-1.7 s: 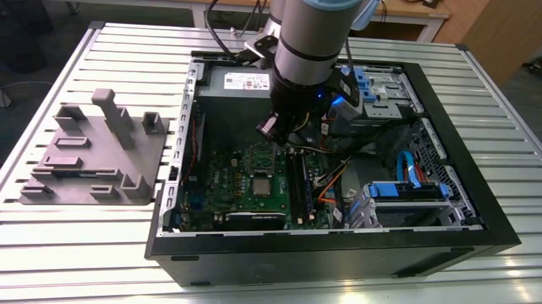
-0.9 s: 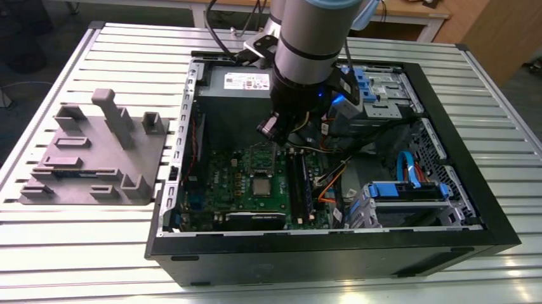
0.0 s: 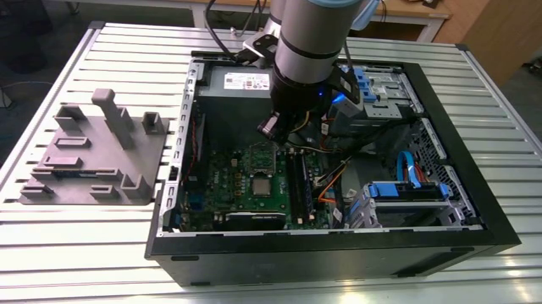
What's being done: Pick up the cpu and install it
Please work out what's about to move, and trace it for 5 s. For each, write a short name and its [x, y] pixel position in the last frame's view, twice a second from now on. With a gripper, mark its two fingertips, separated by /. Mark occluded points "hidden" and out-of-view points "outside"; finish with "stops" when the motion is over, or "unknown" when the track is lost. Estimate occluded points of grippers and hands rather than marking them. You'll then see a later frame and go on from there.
gripper: [282, 142]/[282, 142] [282, 143]/[282, 143] [282, 144]/[281, 144] [281, 146]/[281, 146] [281, 147]/[281, 147] [281, 147]/[281, 147] [281, 148]/[281, 148] [281, 149]/[281, 149] stops

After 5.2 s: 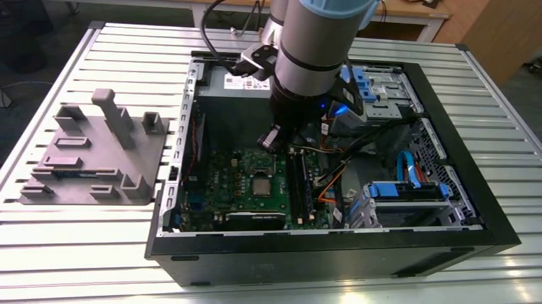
metal CPU socket cover: [262, 164] [262, 165] [262, 166] [262, 168] [262, 171] [262, 175] [262, 179] [262, 183] stops

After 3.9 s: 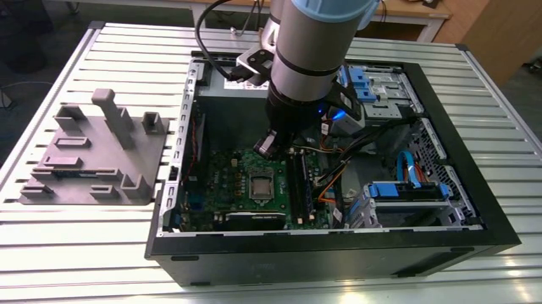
gripper: [279, 160]/[279, 160] [279, 160]/[279, 160] [282, 159]/[282, 159] [286, 158]/[286, 158] [289, 157]/[288, 157] [289, 157]/[289, 157] [289, 157]/[289, 157] [289, 155]/[289, 155] [291, 153]/[291, 154] [290, 151]/[290, 151] [290, 149]/[290, 149]

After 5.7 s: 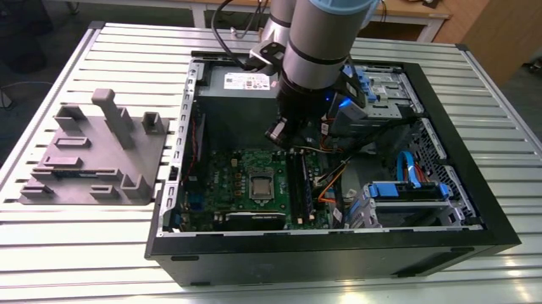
gripper: [287, 148]/[287, 148] [285, 148]/[285, 148] [285, 150]/[285, 150] [285, 154]/[285, 154] [285, 156]/[285, 156] stops

